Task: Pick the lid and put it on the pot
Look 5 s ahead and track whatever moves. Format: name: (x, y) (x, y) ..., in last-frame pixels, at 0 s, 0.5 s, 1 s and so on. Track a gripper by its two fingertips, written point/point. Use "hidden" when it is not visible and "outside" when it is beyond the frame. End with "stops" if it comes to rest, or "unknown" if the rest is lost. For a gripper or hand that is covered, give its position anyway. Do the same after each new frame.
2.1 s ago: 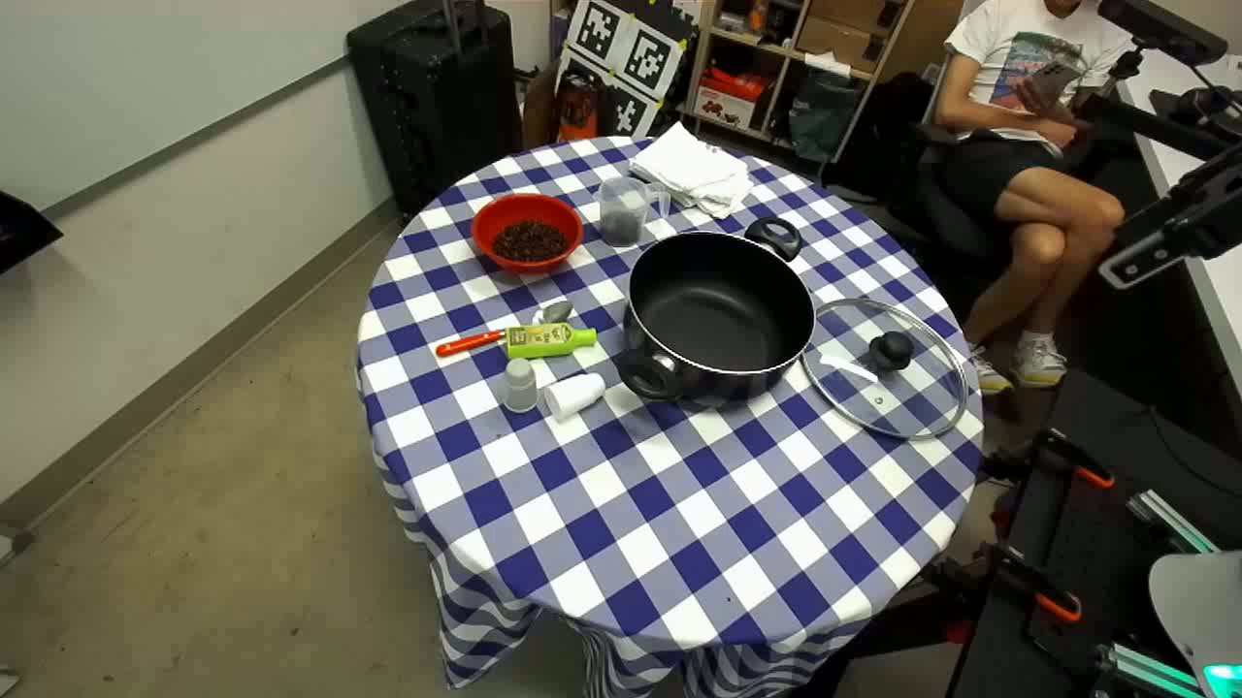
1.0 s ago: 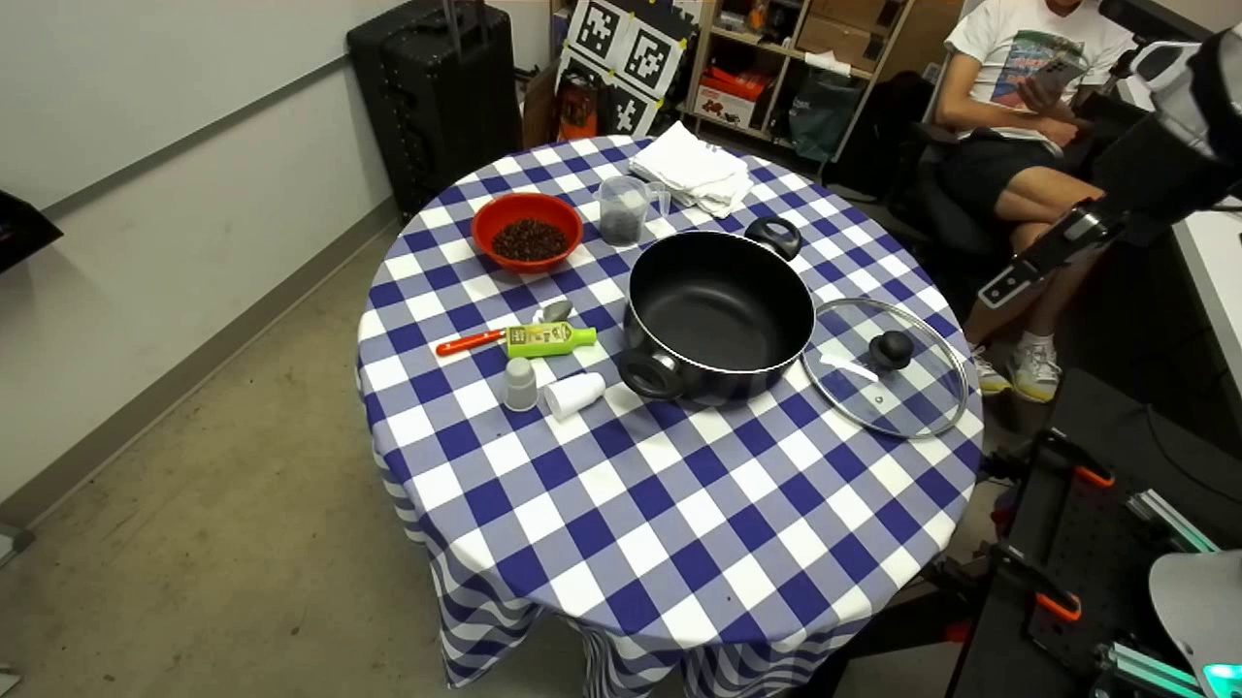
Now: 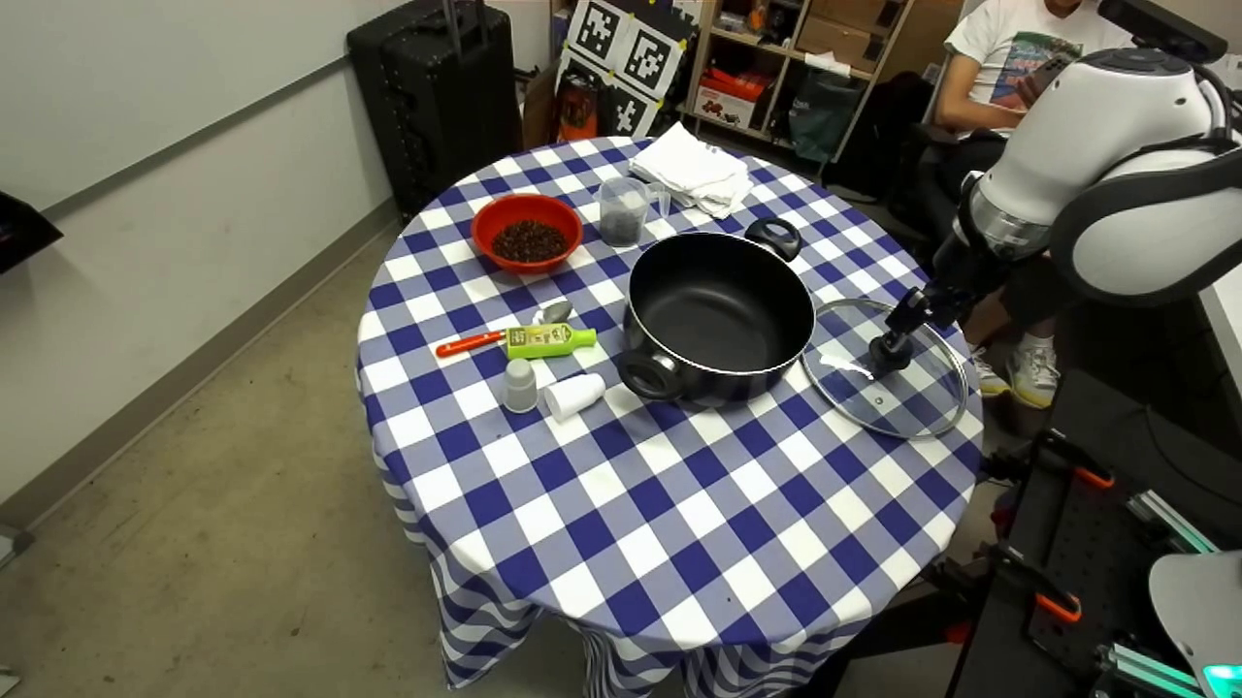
glass lid with black knob: (885, 366) (885, 366) (885, 366) (885, 366) (885, 366) (885, 366) (884, 366) (881, 366) (902, 364) (940, 330) (940, 245)
gripper: (934, 326)/(888, 346) (925, 335)/(878, 349) (922, 352)/(874, 362) (920, 346)/(872, 354) (915, 340)/(867, 347) (914, 348)/(866, 356) (909, 352)/(870, 358) (901, 349)/(875, 353) (911, 349)/(885, 354) (971, 321)/(942, 326) (974, 223)/(943, 232)

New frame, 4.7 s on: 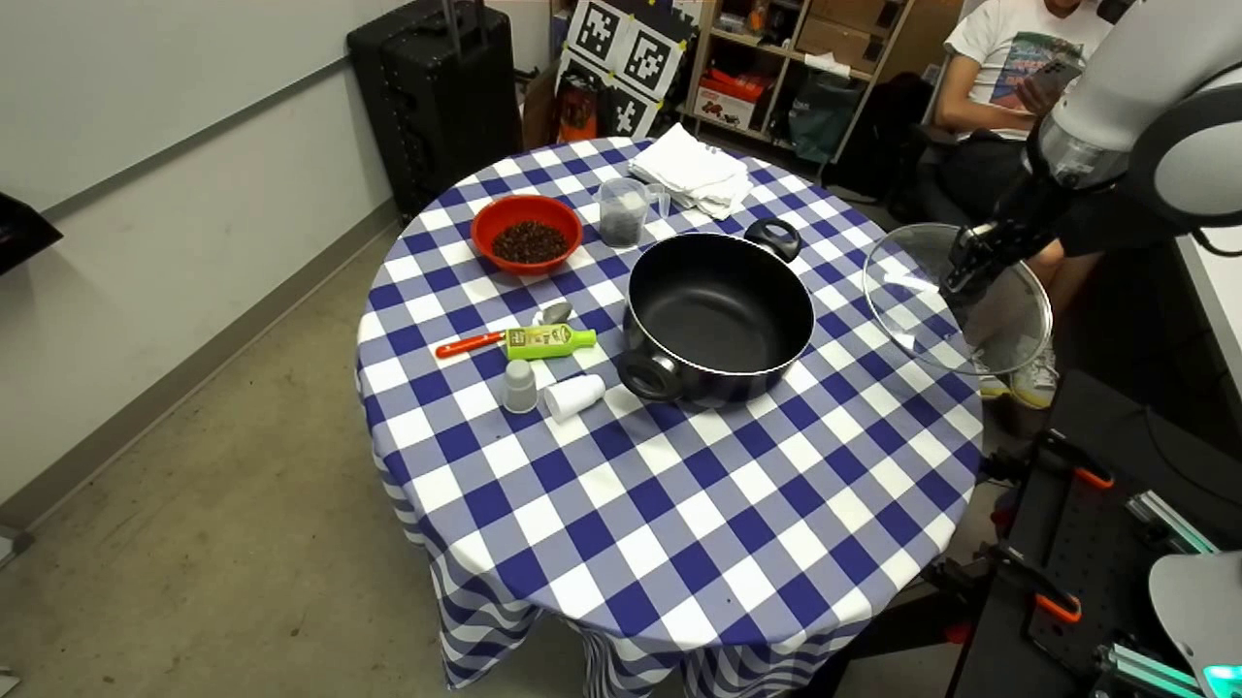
glass lid with black knob: (957, 299) (921, 203) (827, 161) (741, 224) (719, 268) (715, 278) (718, 283) (721, 286) stops
gripper: (980, 282)/(950, 288) (958, 173)/(926, 185) (866, 128)/(838, 148) (766, 189)/(745, 210) (749, 236)/(733, 258) (743, 243)/(727, 264) (745, 250)/(729, 271) (749, 256)/(733, 276) stops

